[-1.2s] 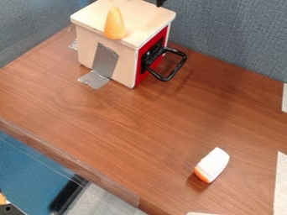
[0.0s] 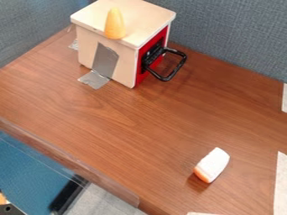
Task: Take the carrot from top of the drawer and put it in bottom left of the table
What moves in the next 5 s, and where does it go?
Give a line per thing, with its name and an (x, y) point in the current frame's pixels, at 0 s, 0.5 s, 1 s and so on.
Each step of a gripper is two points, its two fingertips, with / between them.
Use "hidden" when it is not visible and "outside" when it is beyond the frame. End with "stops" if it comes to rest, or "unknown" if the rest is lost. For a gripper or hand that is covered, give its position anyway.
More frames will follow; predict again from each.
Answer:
orange toy carrot: (115, 24) (114, 24) (109, 23) (103, 26) (78, 45) (56, 81) (53, 108) (58, 118) (64, 122) (68, 126) (68, 126)
black robot gripper: outside (93, 18)/(122, 25) (94, 30)/(115, 36) (89, 33)/(110, 39) (65, 53)/(86, 59) (42, 88)/(62, 95) (38, 114)/(56, 123) (42, 123)/(60, 133) (51, 116)/(73, 127) (63, 98)/(91, 113) (66, 96)/(94, 111)

